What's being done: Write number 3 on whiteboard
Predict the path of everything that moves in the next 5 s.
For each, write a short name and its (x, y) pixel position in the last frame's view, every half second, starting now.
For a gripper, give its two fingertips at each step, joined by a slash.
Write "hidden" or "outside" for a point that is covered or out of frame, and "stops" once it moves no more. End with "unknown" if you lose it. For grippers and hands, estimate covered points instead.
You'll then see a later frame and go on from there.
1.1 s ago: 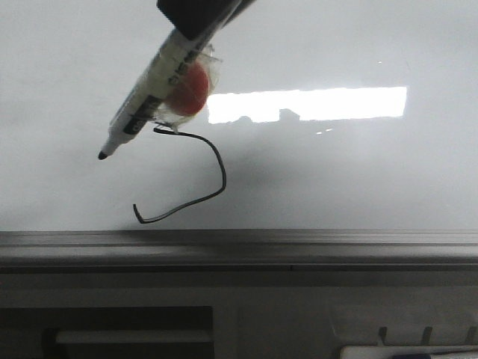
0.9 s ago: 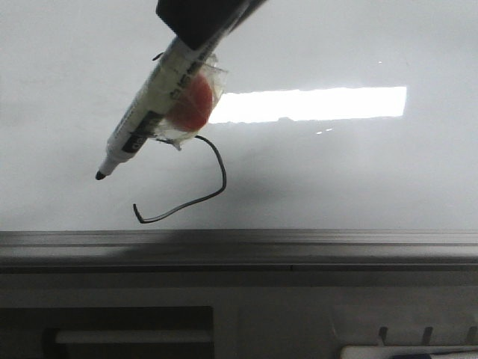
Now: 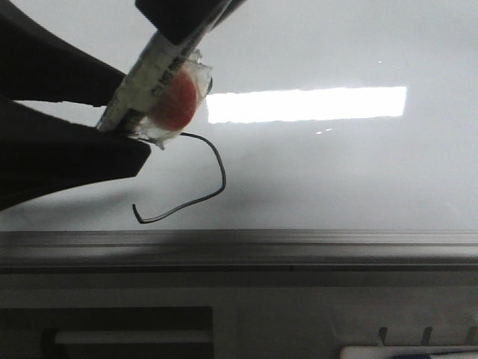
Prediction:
white marker with taped red magnet: (156, 75) (151, 67) (144, 57) (70, 85) (32, 106) (29, 110) stops
left gripper: (145, 159)/(125, 88) (142, 144)/(120, 94) (138, 131)/(114, 92) (85, 137)/(69, 125) (51, 148)/(34, 155) (46, 155)/(28, 159) (51, 149)/(25, 153) (40, 135)/(16, 142) outside outside outside

